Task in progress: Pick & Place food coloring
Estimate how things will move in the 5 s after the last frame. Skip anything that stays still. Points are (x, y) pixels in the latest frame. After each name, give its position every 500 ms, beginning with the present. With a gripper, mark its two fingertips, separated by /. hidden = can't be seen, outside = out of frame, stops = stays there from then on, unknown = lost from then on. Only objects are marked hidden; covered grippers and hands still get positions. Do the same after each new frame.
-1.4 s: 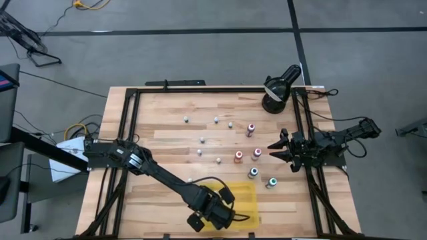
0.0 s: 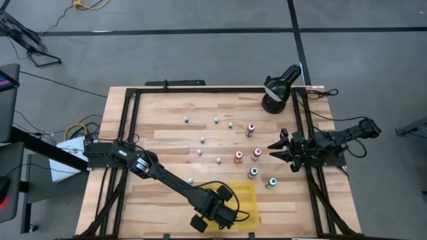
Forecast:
robot's left gripper: (216, 209)/(214, 212) (215, 208)/(212, 211) (215, 210)/(213, 213) (215, 211)/(212, 215) (215, 211)/(212, 215) (216, 209)/(212, 214) (219, 199)/(217, 205) (214, 184)/(213, 190) (196, 169)/(195, 175) (190, 176)/(186, 179) (195, 178)/(191, 182)

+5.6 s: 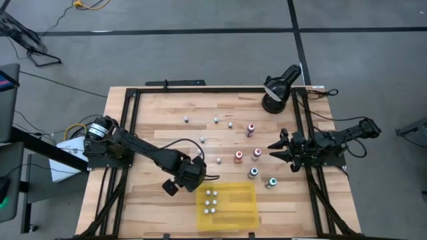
robot's left gripper: (193, 180)/(189, 183) (194, 181)/(190, 184) (192, 180)/(188, 183) (192, 182)/(190, 185) (193, 180)/(191, 182) (198, 174)/(196, 177) (216, 180)/(214, 184) (226, 198)/(224, 201) (228, 197)/(226, 200) (224, 195)/(222, 197) (224, 193)/(222, 196)

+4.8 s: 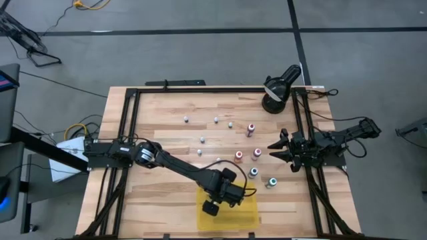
robot's left gripper: (224, 193)/(222, 196) (224, 194)/(222, 198) (224, 194)/(222, 198) (225, 194)/(222, 200) (230, 197)/(227, 203) (231, 189)/(229, 196) (223, 163)/(221, 169) (197, 133)/(196, 139) (186, 114)/(186, 120) (186, 112)/(185, 118) (187, 111)/(187, 116)

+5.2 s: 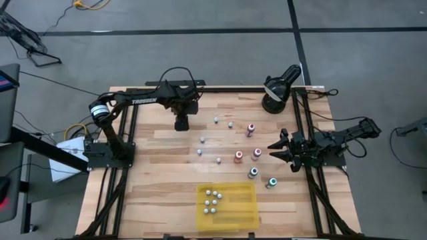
robot's left gripper: (186, 113)/(186, 118) (186, 115)/(186, 120) (188, 117)/(188, 122) (187, 118)/(187, 121) (188, 120)/(189, 122) (189, 118)/(189, 120) (188, 117)/(188, 119) (190, 125)/(189, 128) (194, 145)/(193, 148) (193, 172)/(192, 175) (185, 187)/(184, 190)

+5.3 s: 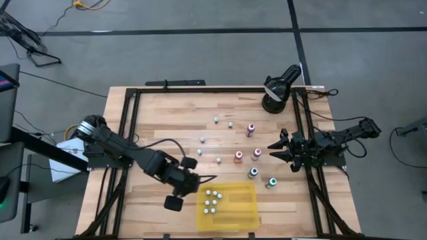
robot's left gripper: (193, 188)/(192, 191) (212, 187)/(211, 190) (223, 186)/(222, 189) (222, 197)/(221, 200) (226, 205)/(225, 208) (223, 203)/(222, 205) (223, 203)/(221, 206) (222, 205)/(221, 208) (223, 204)/(221, 207) (224, 205)/(221, 210) (227, 201)/(224, 208)

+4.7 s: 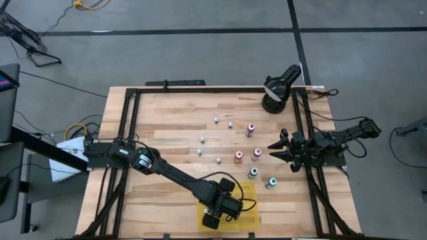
robot's left gripper: (225, 203)/(221, 210) (229, 195)/(226, 203) (225, 170)/(223, 178) (219, 161)/(217, 169) (202, 153)/(199, 160) (202, 147)/(199, 153) (202, 149)/(200, 155) (202, 149)/(199, 156) (201, 151)/(200, 154) (203, 152)/(202, 154) (197, 159)/(196, 163)

